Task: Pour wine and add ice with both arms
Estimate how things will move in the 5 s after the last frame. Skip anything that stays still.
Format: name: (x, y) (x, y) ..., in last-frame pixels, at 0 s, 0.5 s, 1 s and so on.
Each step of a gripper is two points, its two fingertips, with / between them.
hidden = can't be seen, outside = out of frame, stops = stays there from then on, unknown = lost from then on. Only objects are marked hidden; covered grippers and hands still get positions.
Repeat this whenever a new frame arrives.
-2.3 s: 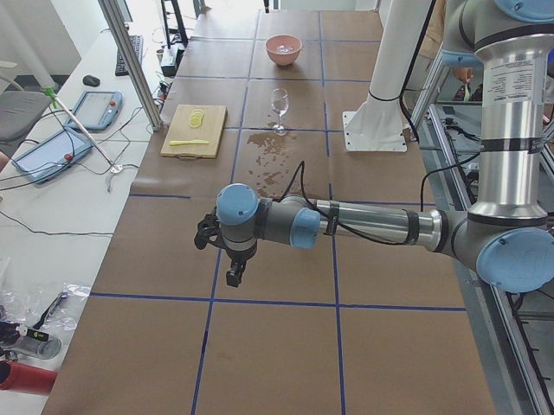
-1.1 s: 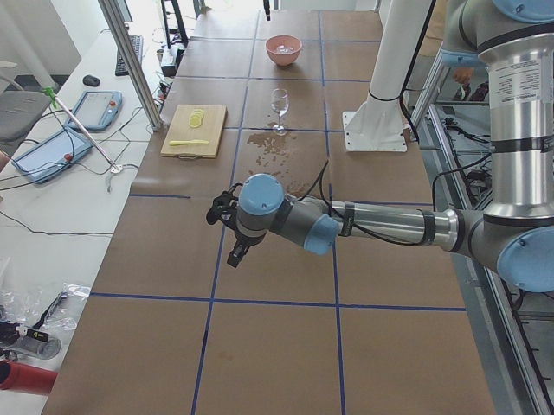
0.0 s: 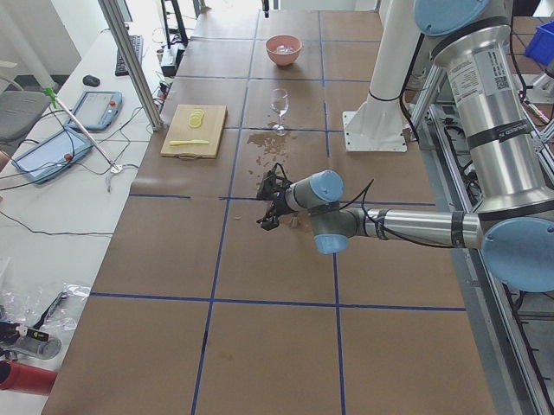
robot's left gripper: (259, 223)/(268, 199) (265, 208)/(273, 187) (276, 206)/(284, 186) (282, 207)/(289, 188) (288, 212)/(295, 192) (290, 217)/(297, 199) (287, 223)/(293, 205) (285, 223)/(290, 204) (284, 223)/(288, 206) (286, 223)/(290, 210) (288, 221)/(291, 211)

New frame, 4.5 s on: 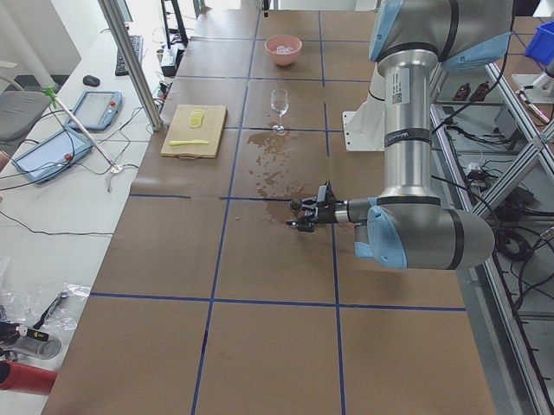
steel jigger: (294, 214) (294, 214) (294, 214) (294, 214) (294, 214) (294, 212) (294, 197) (293, 182) (291, 155) (288, 128) (283, 113)
robot's left gripper: (287, 223)/(290, 210) (288, 221)/(291, 211) (287, 220)/(290, 210) (287, 221)/(289, 211) (289, 221)/(291, 213) (290, 217)/(292, 213) (291, 206)/(293, 202) (289, 188)/(291, 184) (285, 149)/(286, 146) (283, 125)/(285, 123) (278, 115)/(280, 112)

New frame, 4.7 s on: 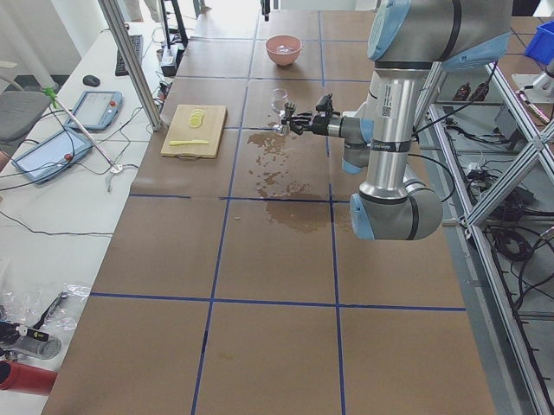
steel jigger: (287, 118) (282, 110) (277, 102) (274, 99) (272, 98) (271, 97) (271, 95) (271, 99) (270, 108) (271, 125) (273, 164)
robot's left gripper: (282, 122)/(284, 119) (276, 111)/(278, 109) (271, 103)/(273, 103) (269, 101)/(272, 102) (269, 100)/(271, 102) (266, 98)/(268, 102) (265, 97)/(267, 101) (266, 93)/(266, 98) (265, 92)/(266, 96) (264, 128)/(265, 128) (265, 177)/(266, 174)
robot's right gripper: (268, 24)/(265, 17) (272, 29)/(268, 22) (274, 30)/(270, 24) (274, 30)/(271, 24) (274, 30)/(271, 24) (274, 30)/(271, 24) (274, 31)/(271, 25) (272, 34)/(269, 28) (271, 35)/(268, 29) (273, 44)/(271, 38) (274, 44)/(272, 39)

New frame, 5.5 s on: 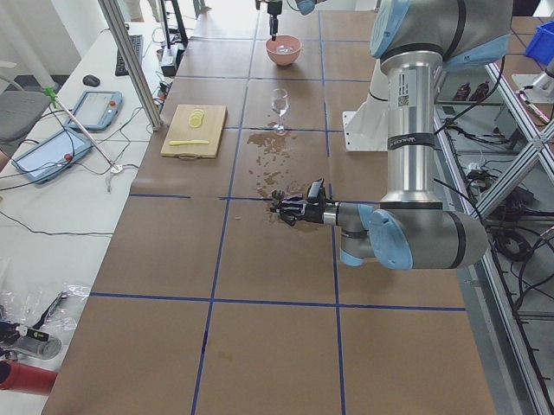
steel jigger: (276, 205) (282, 206) (287, 207) (293, 207) stops
robot's left gripper: (270, 208)/(272, 204) (283, 210)/(285, 205) (286, 210)/(288, 206) (288, 210)/(291, 206) (289, 210)/(291, 206) (289, 212)/(293, 204) (293, 218)/(304, 201) (306, 233)/(322, 220) (302, 257)/(320, 242) (257, 264)/(275, 246) (240, 259)/(258, 239)
robot's right gripper: (274, 43)/(272, 38) (274, 43)/(272, 37) (274, 43)/(272, 37) (275, 43)/(272, 37) (275, 42)/(272, 37) (275, 42)/(272, 37) (275, 42)/(273, 37) (276, 43)/(274, 37) (276, 42)/(275, 36) (281, 47)/(280, 40) (284, 53)/(284, 46)

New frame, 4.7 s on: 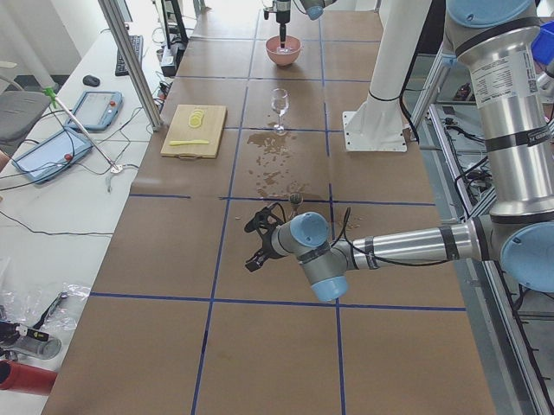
clear ice cube: (282, 49) (282, 49) (282, 49) (281, 48) (278, 55) (274, 62) (275, 70) (283, 79) (283, 84) (282, 93) (280, 104)
robot's left gripper: (249, 263)/(267, 244) (237, 258)/(256, 237) (236, 258)/(255, 237) (235, 265)/(252, 242) (244, 278)/(256, 251) (249, 278)/(259, 251) (234, 291)/(246, 263) (228, 294)/(240, 265) stops
robot's right gripper: (283, 50)/(282, 43) (284, 54)/(284, 47) (283, 54)/(283, 49) (282, 51)/(282, 49) (271, 47)/(271, 46) (269, 59)/(269, 58) (277, 76)/(277, 74) (285, 83)/(286, 81) (285, 88)/(286, 86) (284, 90)/(285, 88) (282, 87)/(285, 81)

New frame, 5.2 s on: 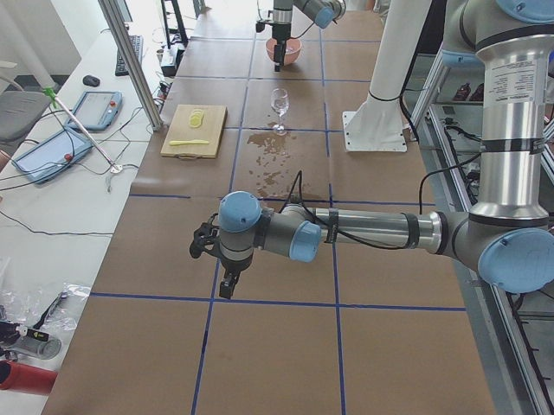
robot's left gripper: (229, 293)/(241, 264) (232, 291)/(244, 263) (246, 294)/(257, 265) (242, 295)/(254, 267) (248, 293)/(256, 263) (250, 303)/(255, 272) (245, 307)/(252, 276) (243, 306)/(251, 275) (239, 303)/(248, 272) (236, 299)/(247, 269) (237, 298)/(247, 268)
robot's right gripper: (279, 76)/(283, 70) (269, 46)/(269, 39) (262, 18)/(260, 11) (268, 6)/outside (270, 6)/outside (270, 7)/(266, 0) (267, 9)/(264, 2) (268, 11)/(266, 5) stops

